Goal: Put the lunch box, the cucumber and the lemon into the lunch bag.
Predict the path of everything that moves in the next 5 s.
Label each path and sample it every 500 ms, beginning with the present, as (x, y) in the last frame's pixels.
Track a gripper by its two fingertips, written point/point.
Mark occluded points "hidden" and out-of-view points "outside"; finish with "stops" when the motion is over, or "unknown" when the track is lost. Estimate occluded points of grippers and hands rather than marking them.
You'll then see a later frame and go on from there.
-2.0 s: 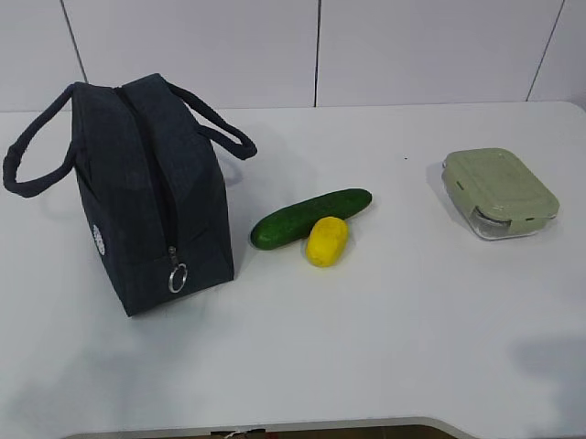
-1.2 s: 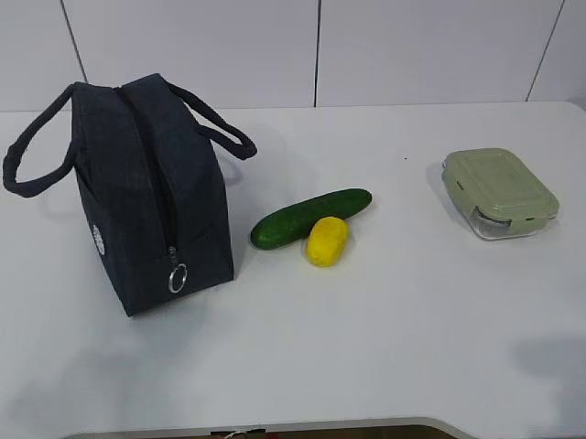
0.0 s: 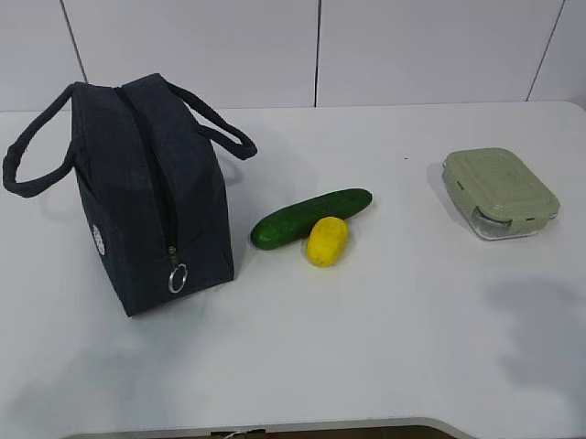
robot's right gripper: outside outside outside outside outside (581, 150)/outside (559, 169)/(578, 184) (554, 161)/(571, 182) (556, 154)/(572, 177) (554, 159)/(569, 179) (542, 167)/(556, 189)

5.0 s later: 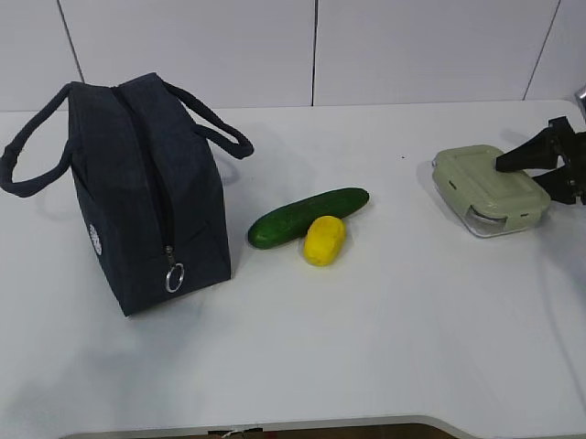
green-lidded lunch box: (491, 190) (489, 188) (487, 187) (486, 186) (490, 179) (486, 148) (456, 120) (410, 99) (373, 74) (333, 42) (287, 42)
robot's left gripper: outside outside outside outside outside outside outside outside outside outside/(8, 124) (35, 157)/(63, 124)
robot's right gripper: (542, 167)/(556, 189) (545, 167)/(557, 185) (545, 167)/(556, 184) (545, 166)/(555, 182) (550, 156)/(561, 173) (559, 122)/(570, 140) (517, 89)/(526, 108) (469, 69)/(478, 89) (432, 34)/(440, 55) outside/(408, 17) outside/(364, 11)

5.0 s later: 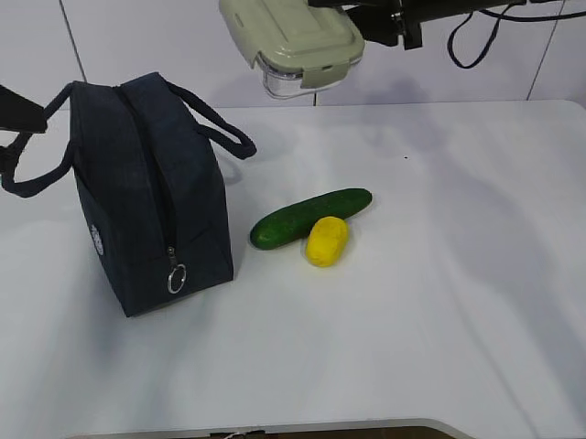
navy lunch bag: (149, 192) (149, 192) (150, 192) (153, 191) (155, 189) (154, 190) (152, 193) (151, 195) (150, 197) (147, 202) (146, 206)
green-lidded lunch box: (290, 42) (249, 46) (232, 48) (200, 39) (169, 37) (157, 71) (157, 125) (158, 169) (157, 184) (155, 195) (153, 204)
robot's left gripper: (31, 156)/(60, 124) (104, 170)/(133, 141) (121, 179)/(148, 154) (130, 169)/(142, 157) (136, 160)/(136, 160) (140, 149)/(140, 149) (140, 148)/(140, 148) (140, 148)/(140, 148) (144, 152)/(144, 152) (144, 155)/(144, 155) (141, 164)/(141, 164)
robot's right gripper: outside/(368, 12) outside/(328, 12) outside/(314, 13) outside/(281, 5) outside (226, 3)/(247, 20) (216, 77)/(238, 79) (191, 118)/(211, 106) (179, 148)/(196, 131) (177, 152)/(196, 132) (169, 146)/(189, 124)

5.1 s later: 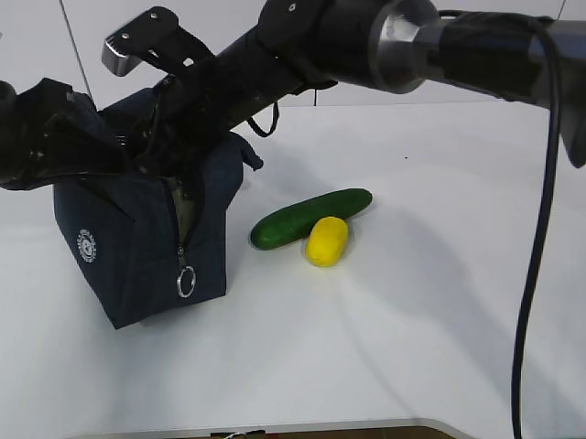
navy lunch bag: (146, 206) (145, 205) (141, 207) (141, 209) (140, 212) stops
green-lidded lunch box: (153, 205) (151, 208) (146, 210) (143, 214) (141, 219) (138, 223) stops
robot's left gripper: (140, 165)/(140, 165) (138, 171)/(138, 171) (134, 186)/(134, 186) (120, 191)/(120, 191) (102, 198)/(102, 198) (96, 208)/(96, 208) (95, 210)/(95, 210) (95, 210)/(95, 210) (98, 205)/(98, 205) stops
robot's right gripper: (167, 140)/(188, 117) (169, 128)/(188, 102) (218, 114)/(235, 87) (308, 88)/(326, 64) (345, 135)/(352, 106) (337, 176)/(335, 148) (326, 187)/(321, 151) (323, 193)/(318, 158) (320, 202)/(317, 168) (326, 224)/(322, 191) (325, 219)/(322, 195)

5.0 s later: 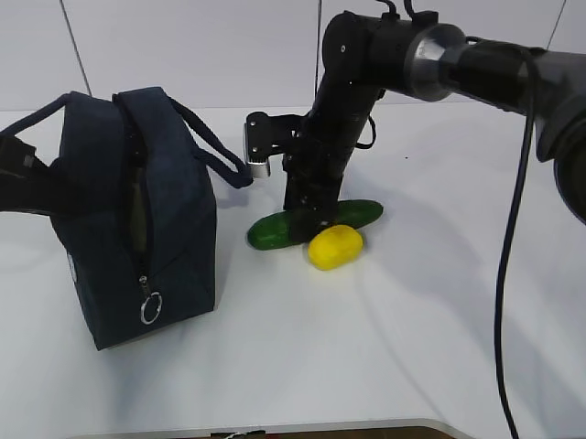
navy lunch bag: (138, 216) (138, 216) (140, 215) (142, 214) (144, 214) stops
green-lidded lunch box: (139, 223) (139, 223) (141, 222) (145, 221) (147, 221) (153, 221) stops
green cucumber: (315, 224) (315, 223) (315, 182) (321, 110) (211, 57) (170, 44) (162, 101) (154, 173) (166, 189) (163, 209) (157, 217)
robot's left gripper: (99, 204)/(99, 204) (99, 204)/(99, 204) (102, 200)/(102, 200) (107, 194)/(107, 194) (111, 188)/(111, 188) (117, 178)/(118, 178) (120, 171)/(120, 171) (120, 170)/(120, 170) (120, 169)/(120, 169) (120, 171)/(120, 171) (117, 176)/(117, 176)
robot's right gripper: (325, 219)/(322, 195) (325, 216)/(322, 198) (323, 173)/(326, 155) (330, 98)/(341, 80) (235, 14)/(257, 16) outside/(224, 0) (196, 54)/(216, 73) (176, 123)/(199, 132) (183, 128)/(208, 134) (178, 126)/(206, 132) (174, 108)/(205, 111)

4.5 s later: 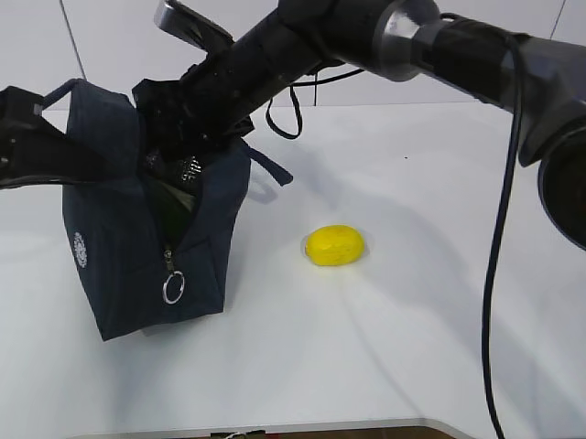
green cucumber: (163, 209) (157, 217) (154, 220) stops
robot's left gripper: (120, 171)/(120, 171) (117, 176)/(117, 176) (117, 181)/(117, 181) (114, 188)/(114, 188) (113, 186)/(113, 186) (112, 183)/(112, 183) (112, 181)/(112, 181) stops
robot's right gripper: (178, 125)/(205, 132) (175, 105)/(205, 108) (213, 65)/(242, 54) (265, 71)/(293, 54) (309, 58)/(339, 41) (350, 75)/(373, 50) (367, 141)/(377, 110) (378, 141)/(378, 107) (381, 170)/(377, 135) (373, 203)/(366, 165) (369, 220)/(361, 183)

